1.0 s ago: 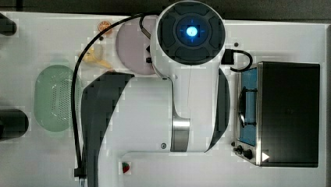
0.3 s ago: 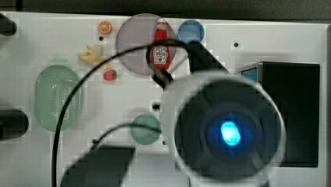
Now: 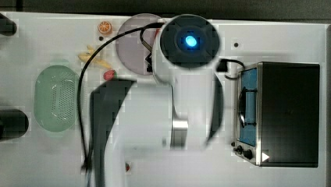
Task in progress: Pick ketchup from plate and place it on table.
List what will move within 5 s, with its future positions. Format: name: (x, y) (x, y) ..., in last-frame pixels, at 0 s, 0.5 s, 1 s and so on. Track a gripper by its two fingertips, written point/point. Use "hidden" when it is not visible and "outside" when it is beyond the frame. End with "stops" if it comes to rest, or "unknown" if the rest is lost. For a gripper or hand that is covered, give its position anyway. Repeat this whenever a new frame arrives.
red ketchup bottle: (161, 46) hidden hidden hidden (156, 43) (157, 42) (156, 41) hidden hidden hidden (189, 87)
gripper: (183, 92)/(158, 70) (172, 85)/(150, 75) (173, 72)/(150, 67) (176, 57)/(154, 54) (171, 58)/(151, 56) (170, 53)/(151, 52) (167, 51)/(153, 50) (166, 53)/(151, 51) (172, 38)/(151, 35) (197, 69)/(174, 63) (195, 110)/(178, 105)

